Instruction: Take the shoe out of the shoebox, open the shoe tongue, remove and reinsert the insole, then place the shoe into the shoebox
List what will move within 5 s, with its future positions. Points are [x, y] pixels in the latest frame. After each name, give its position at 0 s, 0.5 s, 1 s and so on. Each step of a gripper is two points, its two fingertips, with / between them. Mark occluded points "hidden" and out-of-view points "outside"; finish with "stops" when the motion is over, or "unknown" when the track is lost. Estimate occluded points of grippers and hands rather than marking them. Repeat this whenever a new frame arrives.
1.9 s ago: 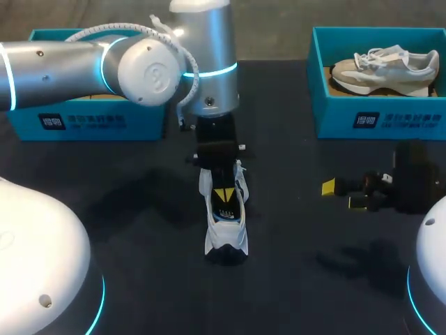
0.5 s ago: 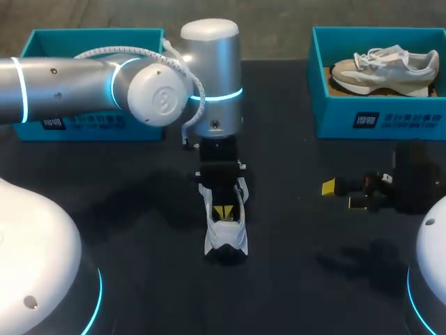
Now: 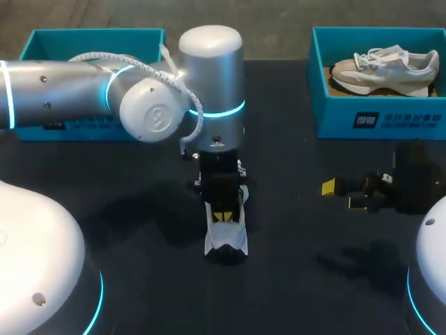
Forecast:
robot's left gripper: [223, 219]/[223, 219] [228, 221]/[228, 221] [222, 221]/[221, 221] [228, 228]/[228, 228] [228, 225]/[228, 225] [228, 222]/[227, 222] [226, 208]/[226, 208] [220, 197]/[219, 197] [231, 192]/[210, 193] [239, 192]/[203, 194] [239, 180]/[202, 181]

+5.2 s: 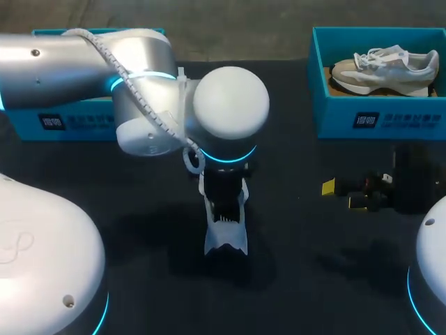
robot's left gripper: [237, 174]/[199, 175] [229, 151]/[197, 153] [225, 156]/[209, 156] [229, 171]/[214, 170] [230, 175]/[216, 175] [228, 169]/[218, 169] [231, 187]/[220, 187] [219, 174]/[210, 177] [231, 168]/[197, 184] [233, 173]/[202, 194] [218, 190]/[201, 223]

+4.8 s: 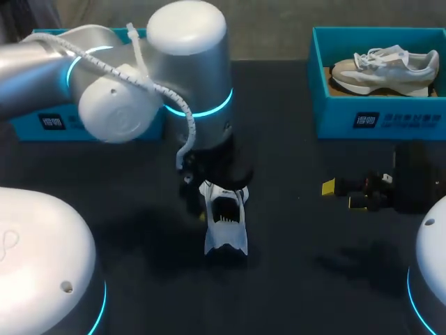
white sneaker with black logo: [224, 205] [224, 205] [224, 205] [224, 205] [224, 205] [224, 204] [221, 199] [223, 174] [220, 157] [213, 143] [206, 130]
robot's left gripper: [226, 185]/[202, 214] [212, 198]/[207, 235] [217, 208]/[220, 245] [228, 218]/[230, 253] [226, 225]/[229, 259] [225, 241]/[226, 252] [223, 245]/[223, 249] [225, 224]/[224, 228] [214, 200]/[213, 205] [216, 196]/[215, 201] [206, 188]/[204, 192]

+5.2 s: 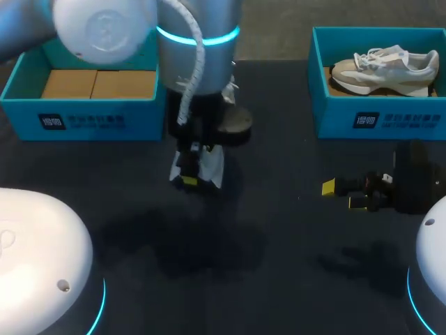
white sneaker with black logo: [204, 126] [156, 103] [108, 82] [70, 72] [49, 62] [40, 51] [40, 50] [31, 39] [28, 31] [32, 28] [38, 28]
robot's left gripper: [193, 178]/[191, 182] [144, 152]/[142, 155] [99, 133]/[98, 136] [61, 118]/[60, 121] [39, 101]/[38, 104] [33, 91]/[32, 93] [33, 90]/[32, 92] [18, 76]/[17, 79] [11, 63]/[10, 66] outside [1, 59]/outside

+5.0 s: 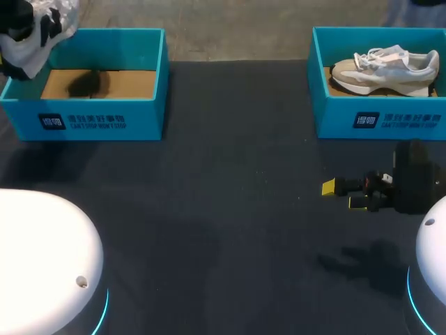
white sneaker with black logo: [38, 28] [42, 36] [46, 45] [47, 56] [52, 53] [56, 51] [64, 52] [78, 58] [87, 69] [94, 77] [94, 78]
robot's left gripper: [1, 58]/outside outside outside outside outside outside outside [19, 50]/[14, 48] [34, 60]/[30, 59] [40, 72]/[36, 71] [41, 74]/[36, 73]

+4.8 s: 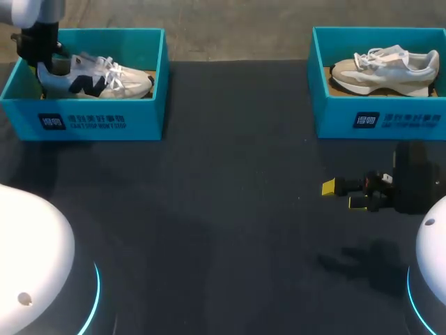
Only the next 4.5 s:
white sneaker with black logo: [95, 80] [92, 74] [89, 73] [88, 77] [88, 82] [91, 88] [93, 91] [94, 94] stops
robot's left gripper: [41, 74]/[37, 73] [38, 69]/[34, 67] [32, 66]/[28, 64] [31, 71]/[26, 70] [31, 78]/[27, 77] [34, 86]/[30, 85] [36, 91]/[32, 90] [39, 96]/[35, 95] [42, 100]/[34, 97] [49, 97]/[28, 91]

